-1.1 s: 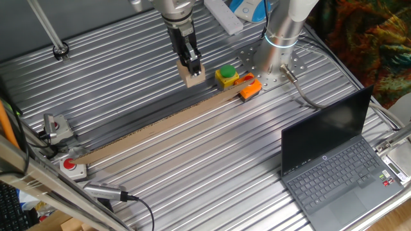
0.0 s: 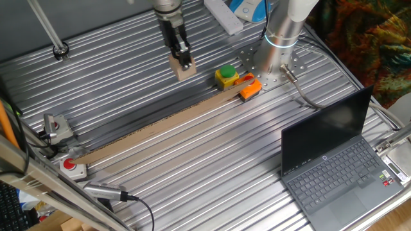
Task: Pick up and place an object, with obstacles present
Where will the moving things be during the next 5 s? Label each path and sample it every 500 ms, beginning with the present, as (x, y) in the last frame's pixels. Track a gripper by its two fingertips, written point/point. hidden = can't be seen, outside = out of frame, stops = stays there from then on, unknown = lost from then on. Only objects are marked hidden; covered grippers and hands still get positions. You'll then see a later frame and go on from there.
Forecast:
wooden block: (182, 66) (173, 69) (168, 73) (165, 76) (164, 80) (162, 83) (162, 86) stops
gripper: (182, 66)/(173, 54) (174, 69)/(166, 58) (170, 74)/(161, 63) (165, 80)/(157, 69) (164, 84)/(156, 73) (164, 87)/(156, 76) (164, 90)/(157, 79) stops

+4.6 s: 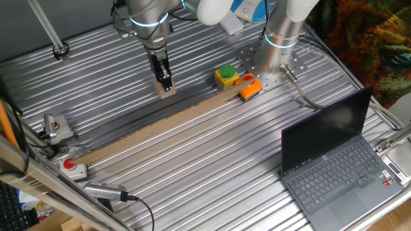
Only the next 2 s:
wooden block: (164, 87) (165, 89) (165, 90) (162, 95) (160, 100)

